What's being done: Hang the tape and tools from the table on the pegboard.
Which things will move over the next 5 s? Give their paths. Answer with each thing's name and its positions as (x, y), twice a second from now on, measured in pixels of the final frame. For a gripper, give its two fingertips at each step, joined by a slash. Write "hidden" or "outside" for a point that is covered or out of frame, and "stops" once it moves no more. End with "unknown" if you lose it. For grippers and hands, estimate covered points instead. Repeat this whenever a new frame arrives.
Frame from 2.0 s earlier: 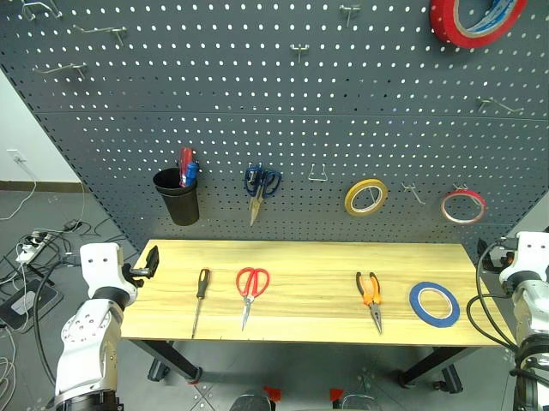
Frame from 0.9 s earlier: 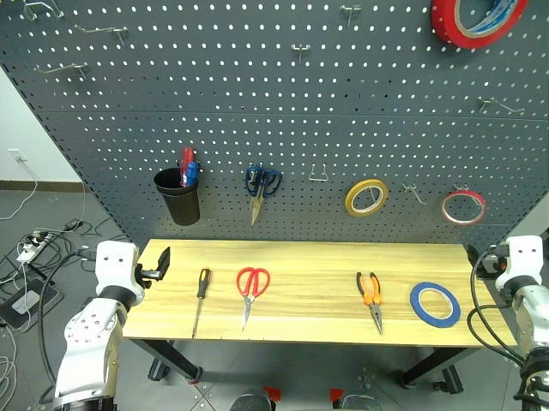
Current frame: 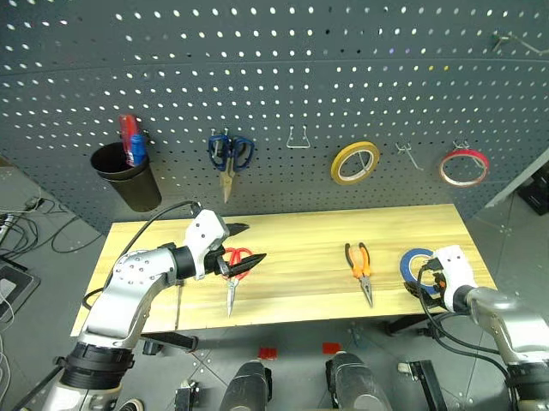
blue tape roll: (423, 271) (425, 265) (431, 265) (435, 196) (411, 168) (402, 155) (401, 158) (399, 154) (395, 155) (399, 157) (404, 159)
orange-handled pliers: (360, 271) (361, 266) (364, 266) (359, 265) (358, 265) (356, 264) (354, 264) (355, 263) (356, 261) (314, 166) (276, 76)
red-handled scissors: (235, 275) (232, 273) (233, 271) (230, 271) (228, 272) stops
black and orange screwdriver: (180, 285) (177, 282) (179, 280) (174, 281) hidden hidden (170, 284) stops
left gripper: (267, 254)/(250, 226) (292, 277)/(280, 247) (300, 282)/(292, 246) (305, 256)/(292, 220) (309, 247)/(295, 211) (289, 257)/(278, 222) (262, 275)/(256, 241) (265, 274)/(257, 241) (266, 273)/(258, 241) (257, 236)/(239, 210) (249, 203)/(223, 181)
right gripper: (405, 284)/(431, 266) (403, 277)/(425, 265) (418, 271)/(427, 266) (406, 214)/(417, 209) (383, 184)/(397, 181) (359, 214)/(394, 208) (335, 258)/(375, 256) (346, 261)/(371, 259) (353, 264)/(362, 262) (303, 176)/(322, 170) (260, 91)/(288, 79)

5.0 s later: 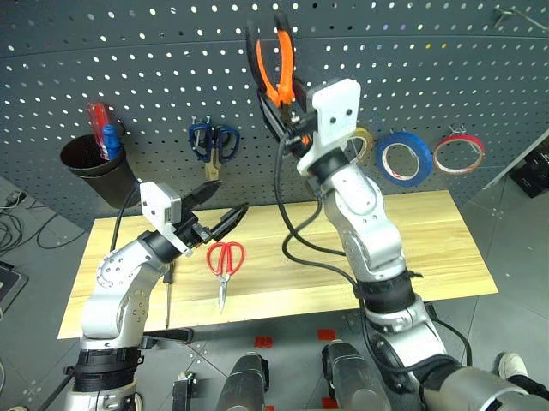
blue tape roll: (404, 159) (405, 159) (406, 159) (407, 160) (409, 161) (411, 162) stops
orange-handled pliers: (276, 76) (280, 91) (283, 105) (290, 111) (299, 115) (305, 118) stops
red-handled scissors: (225, 271) (226, 270) (227, 269) (228, 269) (230, 268) (230, 266) (227, 257) (224, 248) (223, 220) (226, 196) (229, 171)
left gripper: (249, 203)/(223, 181) (250, 201)/(223, 180) (251, 199)/(222, 179) (247, 221)/(216, 206) (241, 259)/(206, 252) (237, 282)/(205, 279) (228, 272)/(208, 269) (220, 261)/(211, 259) (217, 233)/(211, 231) (222, 210)/(216, 209) (226, 187)/(220, 186)
right gripper: (260, 91)/(288, 79) (267, 106)/(292, 95) (273, 122)/(295, 111) (271, 168)/(294, 148) (267, 241)/(286, 210) (266, 285)/(283, 247) (273, 280)/(290, 241) (280, 274)/(296, 234) (272, 263)/(290, 220) (263, 244)/(282, 199) (253, 225)/(274, 178)

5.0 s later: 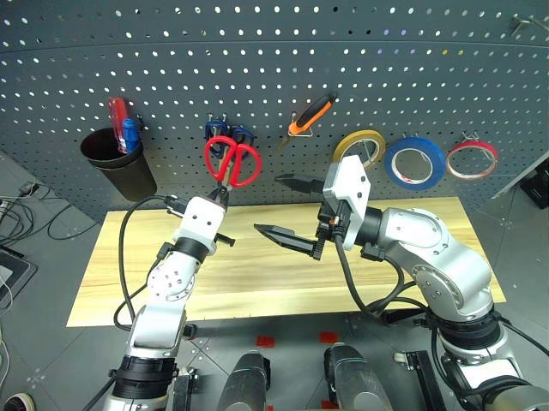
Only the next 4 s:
orange-handled pliers: (309, 119) (304, 118) (308, 116) (308, 114) (311, 122) (313, 129) (306, 142) (298, 152) (290, 162)
red-handled scissors: (229, 171) (219, 159) (223, 157) (221, 156) (227, 160) (232, 164) (231, 174) (227, 183) (222, 192)
black and orange screwdriver: hidden hidden (175, 275) (163, 251) (141, 195) (119, 140) (101, 108) (117, 142) (133, 175)
left gripper: (226, 187)/(220, 186) (216, 229)/(177, 227) (188, 265)/(151, 263) (177, 242)/(148, 241) (151, 193)/(131, 193) (125, 144)/(114, 144) (106, 93)/(87, 93) (118, 97)/(82, 94) (130, 100)/(78, 96)
right gripper: (253, 225)/(274, 178) (259, 231)/(282, 190) (242, 263)/(267, 227) (230, 264)/(254, 224) (233, 250)/(253, 205) (235, 237)/(252, 186) (234, 220)/(250, 171) (235, 210)/(254, 163) (236, 201)/(257, 156)

